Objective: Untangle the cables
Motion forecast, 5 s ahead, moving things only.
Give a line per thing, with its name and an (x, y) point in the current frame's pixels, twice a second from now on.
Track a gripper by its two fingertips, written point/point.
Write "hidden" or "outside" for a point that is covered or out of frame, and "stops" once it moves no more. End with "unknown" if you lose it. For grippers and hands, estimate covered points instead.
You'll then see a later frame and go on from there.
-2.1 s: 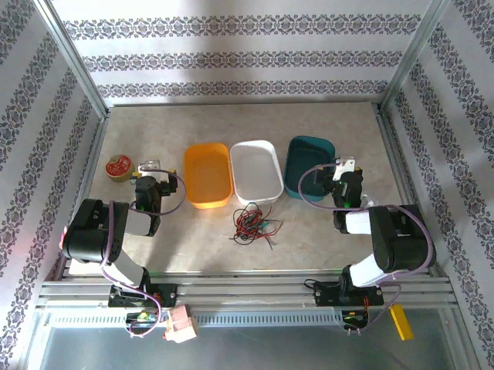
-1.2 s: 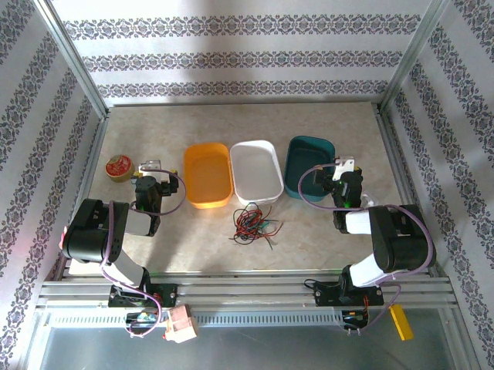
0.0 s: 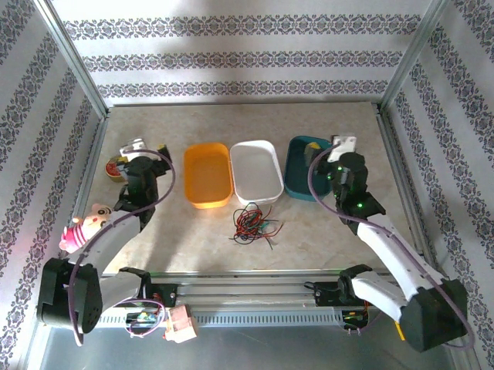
red cable: (252, 224) (252, 224) (252, 224) (252, 222) (252, 219) (252, 217) (253, 210) (267, 189) (311, 150) (331, 132) (314, 149)
robot's left gripper: (130, 156)/(158, 147) (216, 193)/(240, 202) (219, 209)/(242, 219) (222, 220)/(243, 230) (234, 226)/(240, 230) (237, 227)/(237, 227) (238, 228)/(238, 228) (235, 226)/(235, 226) (232, 227)/(232, 227) (228, 225)/(228, 225) (230, 220)/(230, 220)
robot's right gripper: (314, 145)/(337, 145) (251, 217)/(265, 208) (252, 217)/(264, 210) (254, 214)/(254, 213) (255, 206)/(255, 206) (257, 203)/(259, 202) (254, 198)/(255, 198) (282, 166)/(282, 166) (349, 131)/(349, 131) (364, 105)/(364, 105) (340, 137)/(340, 137)

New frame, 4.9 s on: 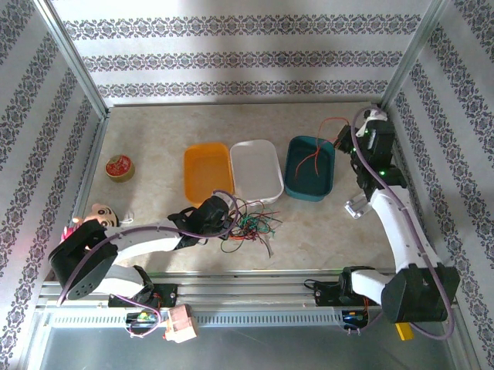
red cable: (316, 145) (306, 166) (308, 169) (311, 170) stops
red cable: (252, 227) (252, 227) (252, 227) (252, 227) (252, 228) (252, 229) (252, 230) (250, 230) (249, 230) (249, 227) (251, 213)
robot's left gripper: (230, 221)/(230, 221) (229, 219)/(229, 219) (229, 218)/(229, 218) (229, 219)/(229, 219) (232, 219)/(232, 219) (236, 221)/(236, 221) (236, 224)/(236, 224) (234, 219)/(234, 219) (233, 218)/(233, 218) (233, 213)/(233, 213) (230, 207)/(240, 218)
robot's right gripper: (345, 129)/(345, 129) (322, 166)/(323, 166) (314, 151)/(327, 155) (273, 175)/(286, 174) (248, 208)/(261, 202) (247, 206)/(261, 196) (244, 209)/(255, 198) (247, 203)/(258, 195) (244, 213)/(254, 206) (248, 213)/(251, 211) (255, 196)/(255, 196)

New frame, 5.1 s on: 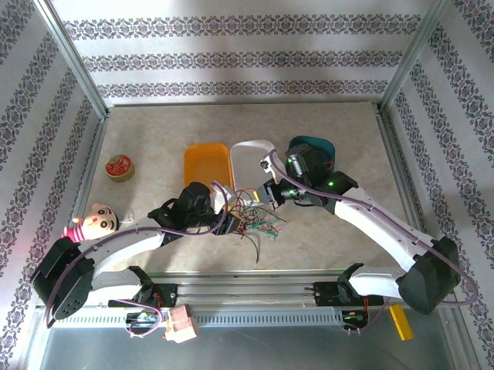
red cable: (252, 211) (263, 198) (281, 164) (300, 144) (320, 130) (336, 115) (313, 148) (310, 160) stops
robot's left gripper: (230, 209)/(240, 219) (235, 211)/(244, 218) (236, 215)/(242, 219) (237, 217)/(237, 217) (222, 213)/(222, 213) (217, 214)/(217, 214) (218, 213)/(218, 213) (222, 212)/(222, 212) (225, 210)/(225, 210) (226, 209)/(226, 209) (230, 206)/(231, 207)
robot's right gripper: (255, 194)/(255, 194) (264, 177)/(264, 177) (300, 135)/(300, 135) (341, 119)/(341, 120) (360, 108)/(360, 108) (358, 97)/(358, 97) (335, 136)/(335, 136) (330, 153)/(330, 153) (324, 168)/(324, 168) (330, 146)/(344, 152) (257, 204)/(268, 200)

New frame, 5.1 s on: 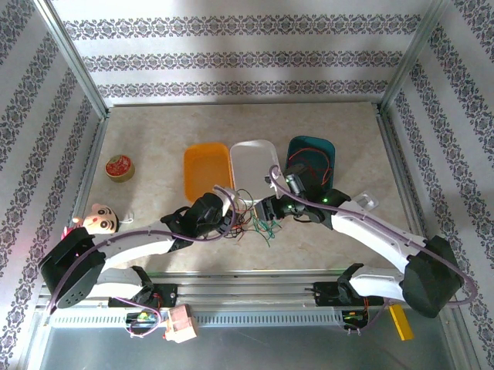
red cable: (237, 222) (238, 222) (239, 220) (239, 214) (240, 208) (242, 202) (243, 197) (248, 189) (260, 178) (282, 169) (312, 155)
black cables: (235, 217) (235, 219) (234, 221) (232, 223) (232, 225) (233, 227) stops
robot's left gripper: (232, 210)/(237, 213) (239, 220)/(244, 227) (245, 223)/(245, 223) (244, 204)/(244, 204) (242, 187)/(242, 187) (245, 189)/(245, 189) (245, 190)/(245, 190) (233, 189)/(245, 200) (243, 201)/(255, 213) (233, 197)/(249, 208) (227, 194)/(243, 203)
robot's right gripper: (256, 209)/(266, 205) (268, 194)/(278, 194) (270, 199)/(280, 198) (270, 205)/(280, 205) (281, 200)/(293, 200) (269, 191)/(280, 188) (244, 197)/(253, 193) (257, 182)/(257, 182) (261, 172)/(261, 172) (296, 145)/(296, 145) (321, 142)/(321, 142)

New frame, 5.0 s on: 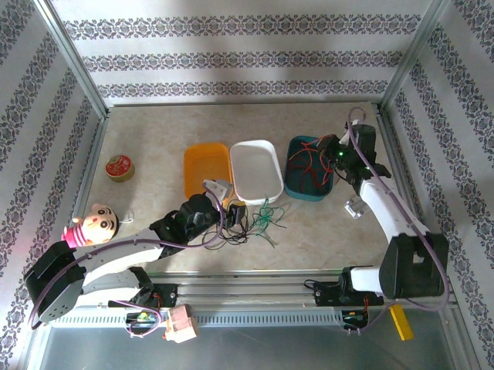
red cable: (312, 155) (314, 150) (313, 145) (313, 155) (312, 160) (312, 160) (312, 160) (312, 162) (311, 166) (309, 171) (309, 173)
robot's right gripper: (321, 143)/(321, 143) (317, 145)/(317, 145) (322, 124)/(322, 124) (322, 139)/(322, 139) (321, 163)/(321, 163) (316, 164)/(316, 164) (305, 163)/(308, 166) (315, 144)/(325, 152) (318, 165)/(318, 165) (306, 175)/(306, 175) (301, 165)/(310, 171)

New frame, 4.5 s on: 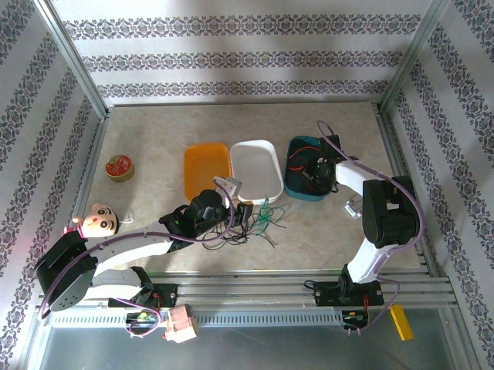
robot's left gripper: (235, 194)/(251, 203) (235, 194)/(251, 204) (237, 197)/(253, 207) (240, 198)/(255, 208) (239, 197)/(253, 204) (237, 197)/(250, 204) (236, 196)/(249, 203) (236, 197)/(249, 204) (246, 199)/(260, 209) (255, 203)/(262, 207) (255, 204)/(260, 208)
robot's right gripper: (306, 175)/(306, 175) (301, 165)/(310, 171) (305, 164)/(318, 170) (274, 185)/(287, 184) (266, 199)/(278, 198) (259, 222)/(269, 220) (256, 224)/(266, 222) (267, 222)/(267, 222) (275, 220)/(275, 220) (269, 219)/(269, 219) (286, 201)/(286, 201)

